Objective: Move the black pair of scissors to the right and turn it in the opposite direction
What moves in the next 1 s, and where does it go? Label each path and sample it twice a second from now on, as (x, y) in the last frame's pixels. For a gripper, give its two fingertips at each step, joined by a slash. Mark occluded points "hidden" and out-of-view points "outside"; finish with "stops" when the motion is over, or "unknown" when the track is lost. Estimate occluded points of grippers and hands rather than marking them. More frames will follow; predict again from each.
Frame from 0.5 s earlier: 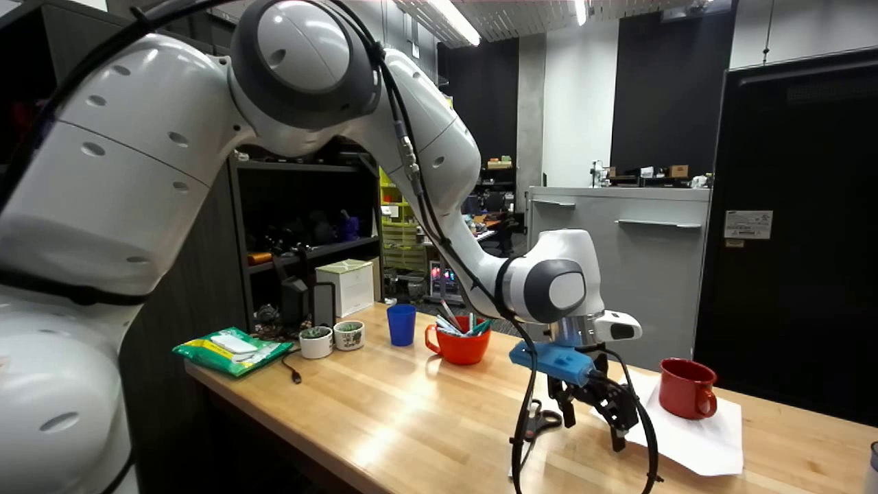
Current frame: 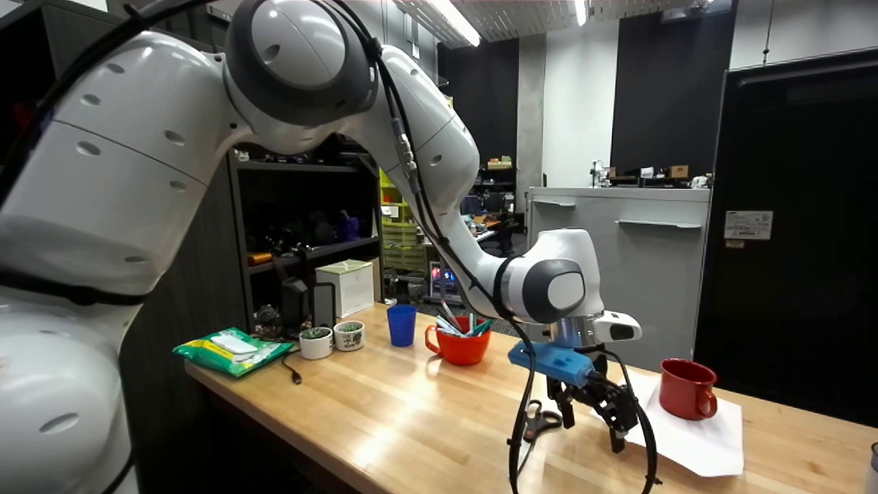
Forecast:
gripper: (617, 450)/(571, 428) (630, 436)/(582, 417) (602, 384)/(552, 375)

